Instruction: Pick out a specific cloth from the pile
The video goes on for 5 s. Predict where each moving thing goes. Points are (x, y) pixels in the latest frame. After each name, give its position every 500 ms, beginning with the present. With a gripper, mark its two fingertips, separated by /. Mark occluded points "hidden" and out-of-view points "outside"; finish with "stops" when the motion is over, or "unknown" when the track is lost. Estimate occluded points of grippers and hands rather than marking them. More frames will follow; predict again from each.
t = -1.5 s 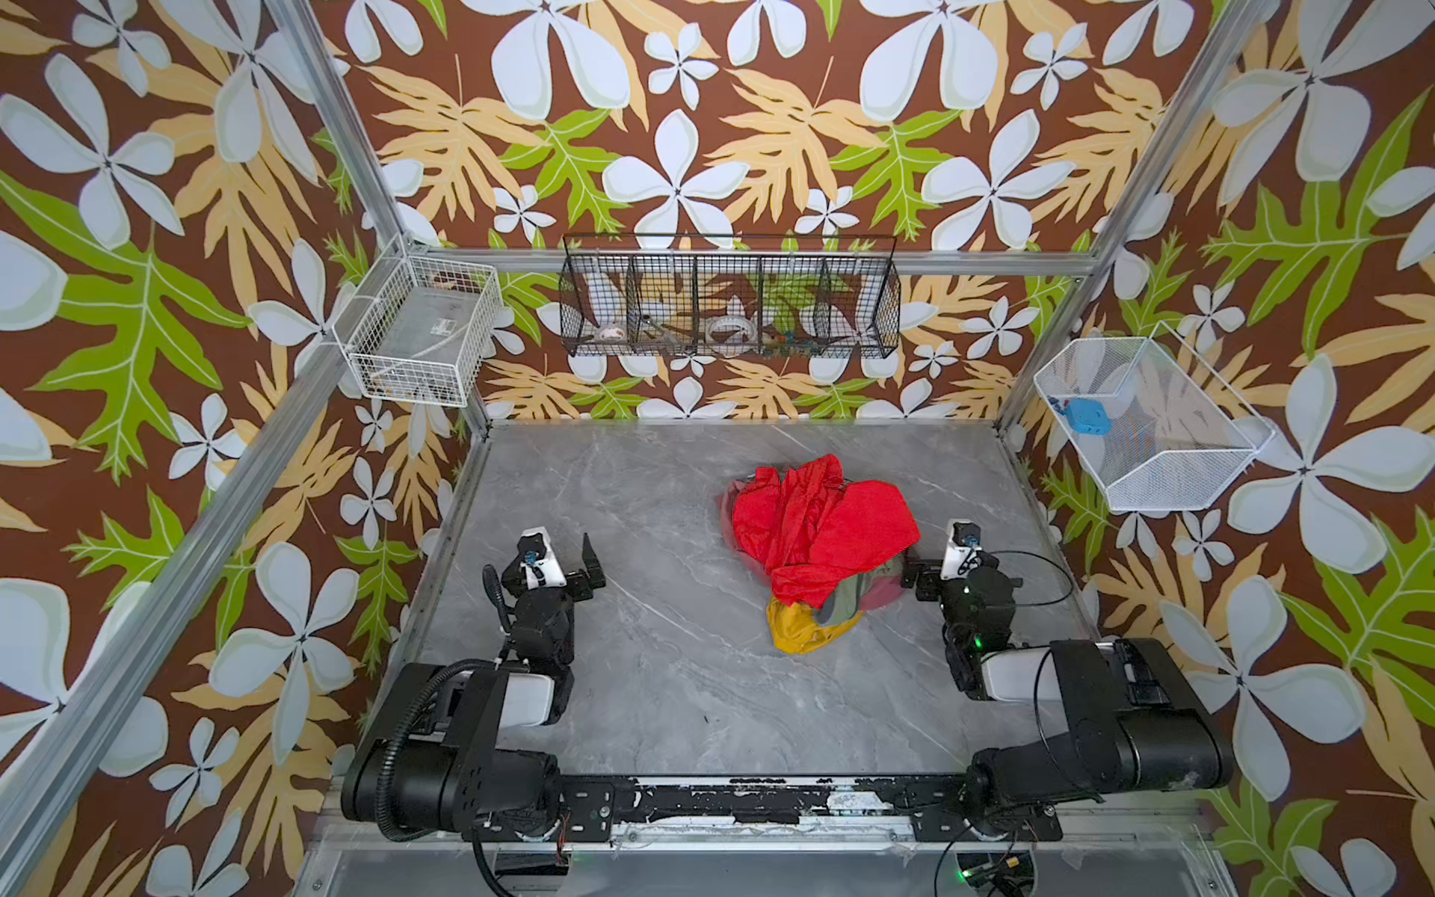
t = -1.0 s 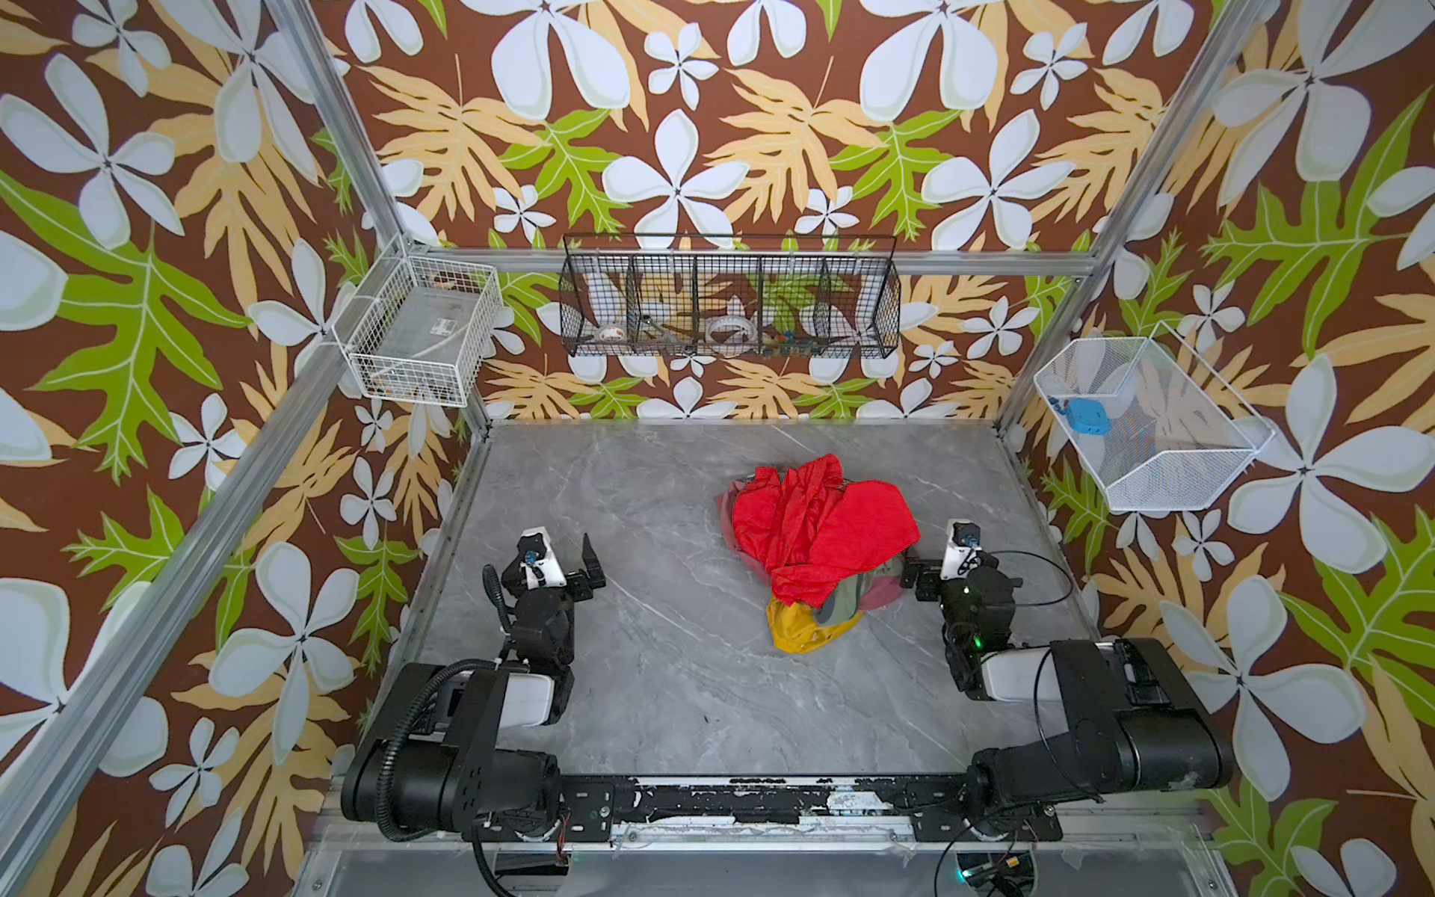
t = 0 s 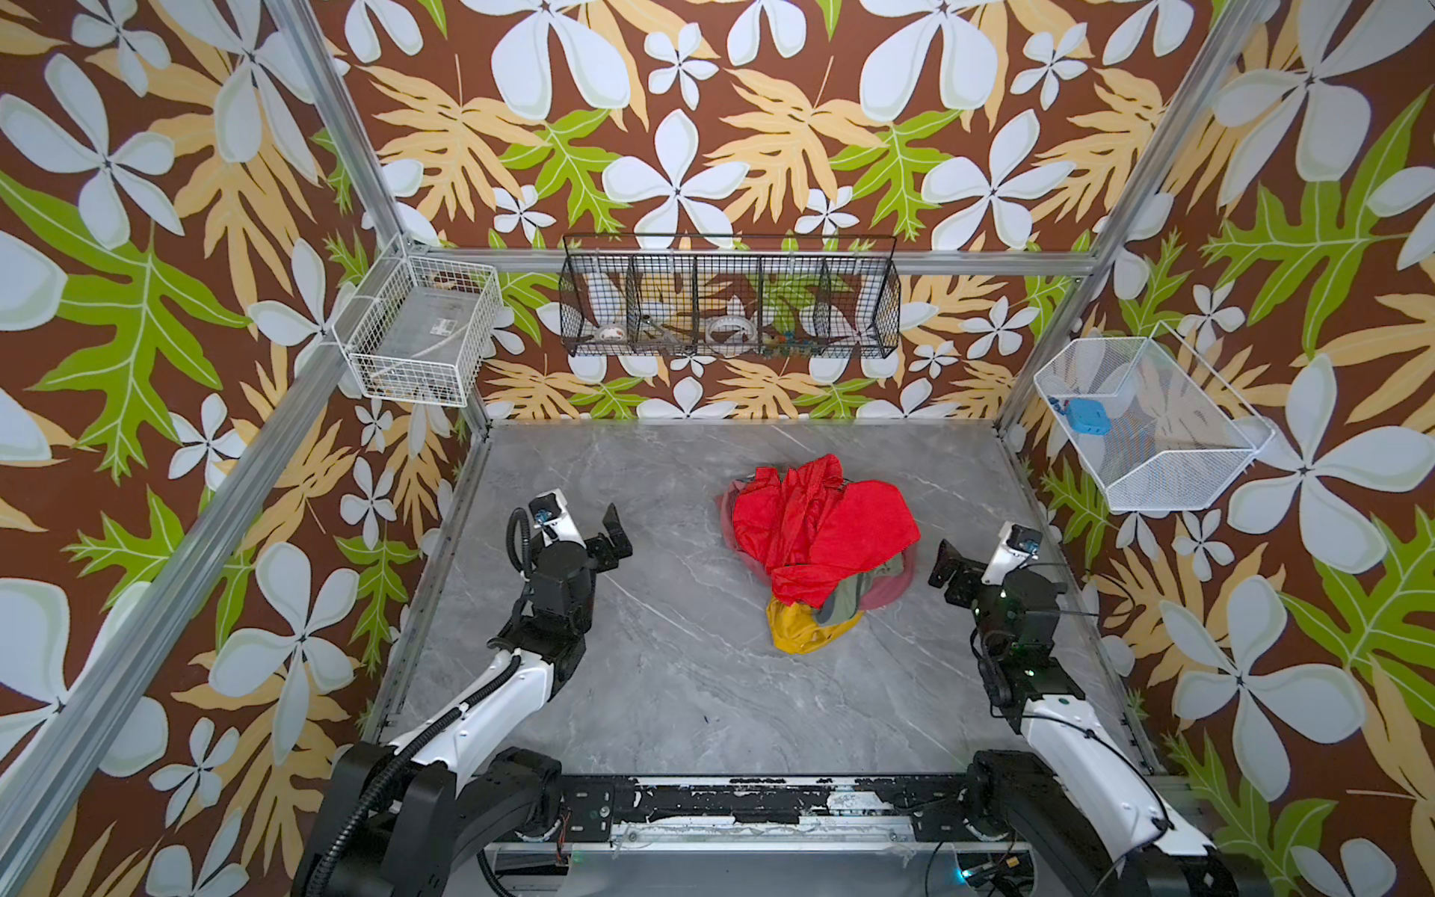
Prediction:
yellow cloth: (807, 601) (807, 601) (807, 601) (807, 601) (809, 594) (811, 587) (805, 579) (776, 567) (739, 550) (663, 537) (599, 533)
red cloth: (818, 527) (818, 527) (818, 527) (818, 527) (822, 519) (827, 511) (837, 507) (844, 509) (841, 516) (826, 526) (814, 534)
grey-green cloth: (852, 585) (852, 585) (852, 585) (852, 585) (861, 574) (870, 561) (879, 558) (881, 559) (879, 562) (869, 575) (861, 585)
robot's left gripper: (558, 524)/(614, 507) (668, 589)/(723, 593) (742, 626)/(786, 643) (775, 624)/(805, 636) (798, 613)/(802, 615) (808, 596)/(813, 598) (798, 568)/(803, 571) (773, 539)/(779, 542) (710, 506)/(716, 508) (626, 463)/(634, 464) (576, 424)/(585, 425)
robot's right gripper: (942, 543)/(1000, 560) (908, 586)/(942, 600) (892, 589)/(919, 599) (874, 598)/(902, 604) (845, 595)/(873, 601) (849, 579)/(870, 586) (863, 575)/(886, 583) (872, 574)/(899, 585) (872, 573)/(903, 586) (876, 569)/(912, 583) (880, 572)/(919, 587)

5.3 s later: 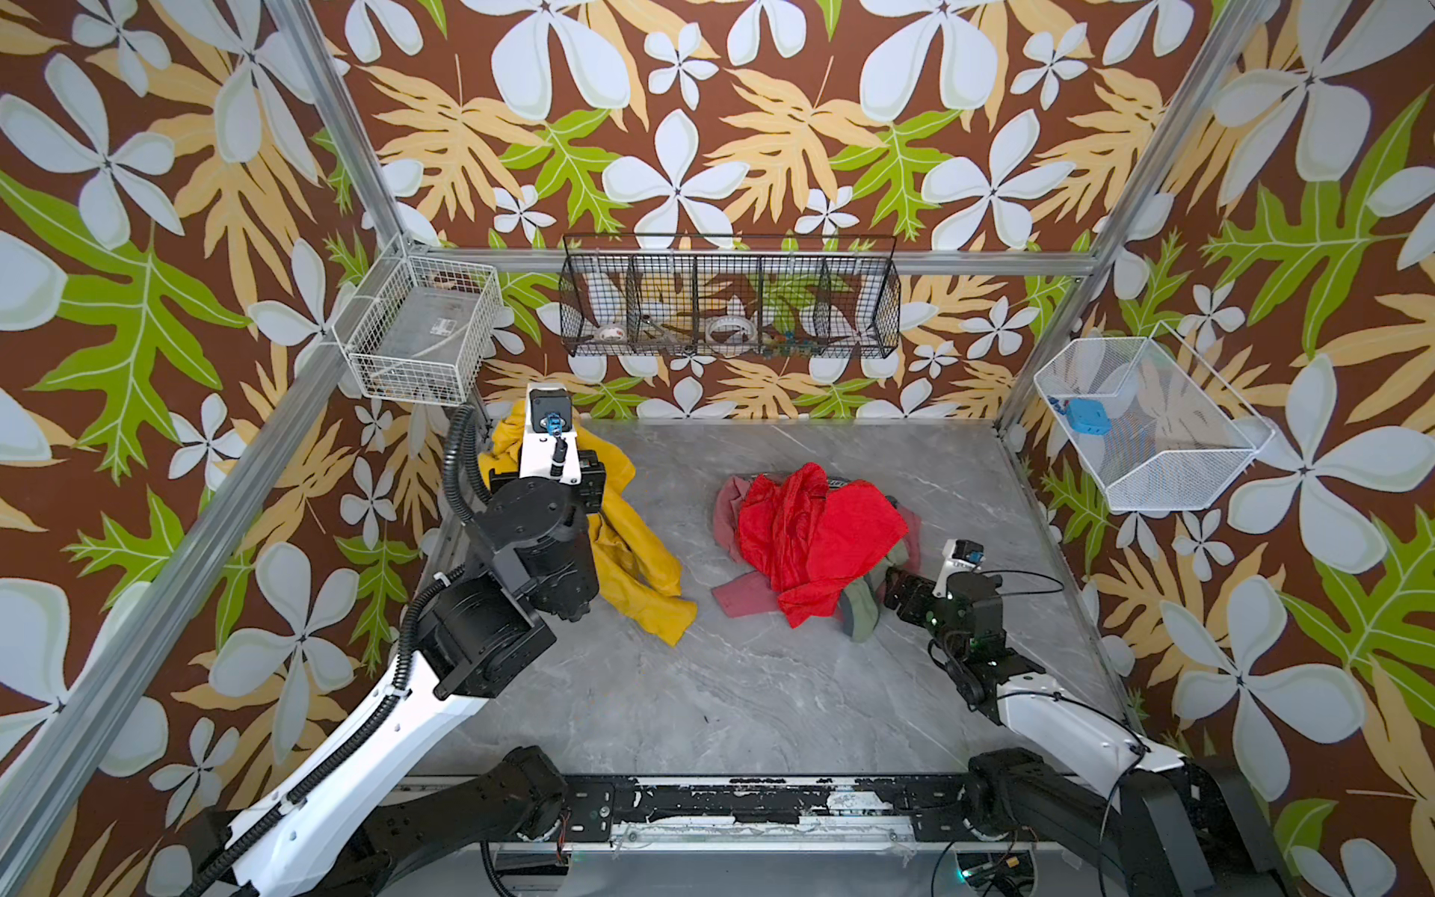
yellow cloth: (596, 516) (612, 547) (623, 575) (608, 581) (602, 584) (600, 586) (598, 589) (597, 592) (600, 592) (605, 588) (599, 546)
robot's left gripper: (537, 424)/(545, 424) (579, 454)/(585, 455) (620, 515)/(626, 515) (579, 569)/(585, 568) (587, 599)/(592, 597) (561, 599)/(610, 578) (558, 559)/(620, 554) (603, 591)/(656, 605) (621, 594)/(646, 598) (629, 589)/(638, 589) (608, 535)/(619, 534)
robot's right gripper: (889, 570)/(930, 586) (901, 571)/(946, 587) (903, 576)/(948, 592) (904, 576)/(950, 592) (909, 570)/(957, 585) (909, 567)/(957, 581) (909, 559)/(959, 570) (905, 558)/(957, 567) (906, 557)/(959, 564) (912, 559)/(967, 566) (917, 554)/(972, 561)

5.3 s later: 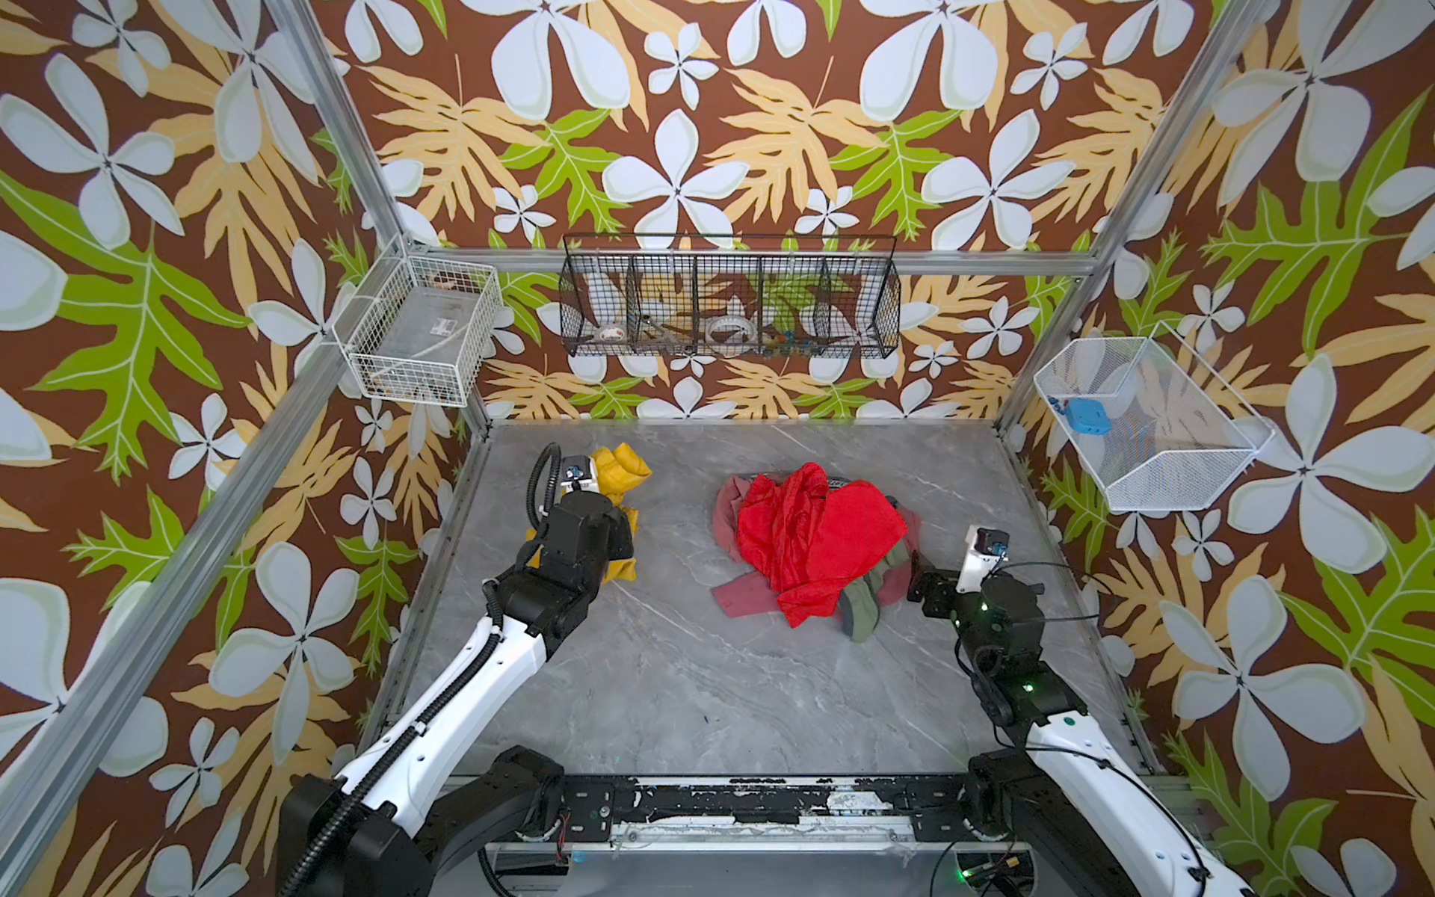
robot's left gripper: (599, 509)/(610, 508) (616, 488)/(627, 489) (626, 514)/(635, 516) (612, 522)/(644, 529) (599, 522)/(652, 528) (590, 521)/(648, 518) (557, 544)/(617, 534) (539, 552)/(600, 536) (522, 570)/(584, 553) (515, 573)/(575, 556) (521, 552)/(580, 537)

